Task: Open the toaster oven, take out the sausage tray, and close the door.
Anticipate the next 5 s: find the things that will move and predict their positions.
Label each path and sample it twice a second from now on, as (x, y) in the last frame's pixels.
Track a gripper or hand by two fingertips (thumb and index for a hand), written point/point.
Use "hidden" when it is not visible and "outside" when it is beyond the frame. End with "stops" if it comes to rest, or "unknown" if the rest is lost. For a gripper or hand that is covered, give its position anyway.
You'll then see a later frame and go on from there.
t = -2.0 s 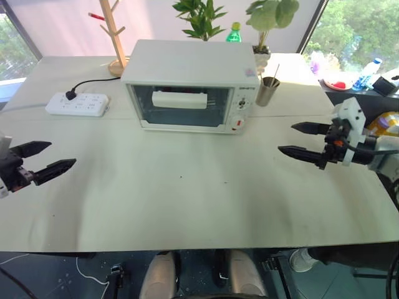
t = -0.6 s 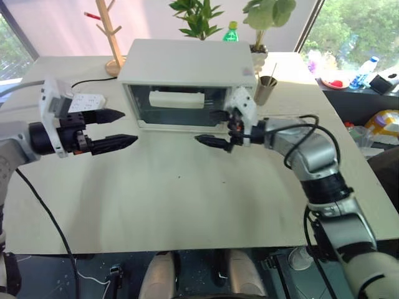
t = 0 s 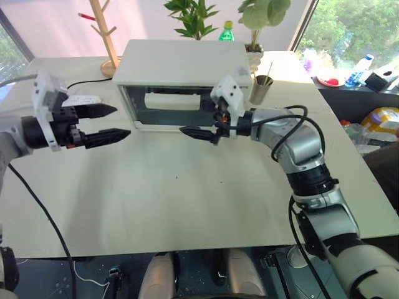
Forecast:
glass toaster oven door with white handle: (173, 108) (173, 117) (173, 123) (174, 123) (176, 147) (180, 150) (178, 150) (175, 150) stops
left gripper: (117, 110)/(131, 132) (127, 90)/(142, 110) (137, 106)/(137, 108) (145, 107)/(145, 110) (142, 149)/(142, 150) (144, 139)/(148, 146) (139, 120)/(152, 135) (137, 116)/(153, 135) (138, 117)/(154, 137) (138, 116)/(155, 135) (142, 114)/(156, 131)
right gripper: (195, 103)/(179, 129) (192, 124)/(178, 148) (193, 131)/(178, 155) (222, 144)/(208, 166) (268, 135)/(254, 158) (255, 126)/(240, 149) (226, 112)/(211, 139) (205, 101)/(199, 128) (191, 97)/(190, 121) (193, 95)/(190, 117) (192, 99)/(191, 106)
human hand: outside outside outside outside outside outside outside (397, 102)/(393, 102) (395, 111)/(389, 107) (395, 128)/(390, 123) (393, 136)/(388, 130)

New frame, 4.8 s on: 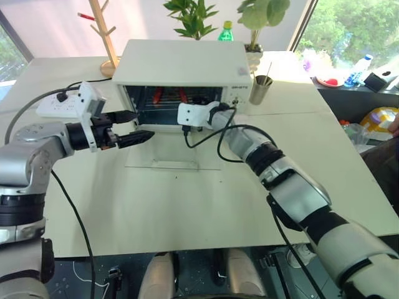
metal baking tray: (173, 96) (172, 93) (175, 103) (176, 115) (181, 129) (186, 138) (188, 139) (186, 142) (186, 142) (182, 145) (172, 151)
red sausage: (158, 93) (156, 92) (153, 102) (151, 113) (158, 122) (162, 128) (161, 130) (156, 133) (159, 133) (163, 149) (162, 157)
red sausage: (183, 95) (176, 93) (176, 102) (177, 112) (183, 123) (189, 127) (190, 122) (187, 123) (190, 124) (192, 136) (188, 147)
left gripper: (138, 115)/(155, 133) (148, 112)/(158, 130) (141, 107)/(152, 123) (136, 103)/(147, 118) (137, 103)/(148, 119) (131, 110)/(141, 124) (127, 134)/(133, 142) (147, 156)/(148, 157) (161, 152)/(160, 155) (164, 154)/(163, 157) (159, 161)/(158, 165)
right gripper: (193, 98)/(191, 108) (190, 100)/(190, 103) (191, 111)/(191, 115) (193, 124)/(193, 127) (199, 137)/(200, 141) (204, 145)/(206, 149) (206, 145)/(208, 149) (204, 146)/(206, 150) (206, 146)/(208, 150) (213, 145)/(213, 153) (229, 138)/(225, 157)
human hand: (394, 136)/(388, 130) (392, 137)/(387, 131) (395, 138)/(390, 134) (397, 140)/(393, 136) outside outside outside outside outside outside outside

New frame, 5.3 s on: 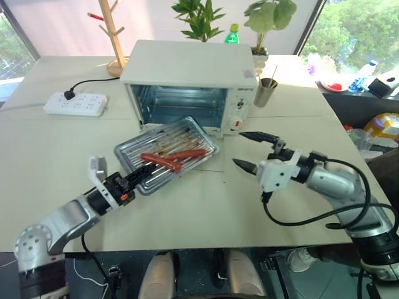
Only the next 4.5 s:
glass toaster oven door with white handle: (180, 150) (180, 150) (180, 150) (180, 131) (181, 107) (181, 107) (183, 107) (185, 107) (185, 107) (169, 108)
metal baking tray: (166, 154) (120, 168) (65, 182) (57, 182) (57, 180) (105, 167) (165, 165) (192, 171) (190, 171) (179, 173)
red sausage: (161, 162) (129, 174) (85, 185) (75, 186) (73, 185) (123, 173) (181, 177) (202, 187) (203, 183) (192, 183)
red sausage: (186, 154) (150, 156) (104, 158) (95, 159) (95, 159) (143, 154) (199, 166) (222, 182) (219, 179) (208, 178)
left gripper: (156, 166)/(155, 169) (118, 184)/(119, 187) (70, 203)/(72, 206) (60, 203)/(62, 206) (56, 201)/(58, 204) (101, 183)/(102, 186) (151, 175)/(151, 178) (173, 176)/(171, 178) (170, 171)/(168, 173) (121, 183)/(131, 189)
right gripper: (239, 133)/(232, 159) (245, 143)/(237, 165) (231, 155)/(224, 173) (227, 141)/(218, 158) (225, 123)/(213, 138) (237, 146)/(228, 166) (266, 161)/(255, 183) (285, 167)/(269, 187) (283, 164)/(266, 184) (275, 163)/(260, 181)

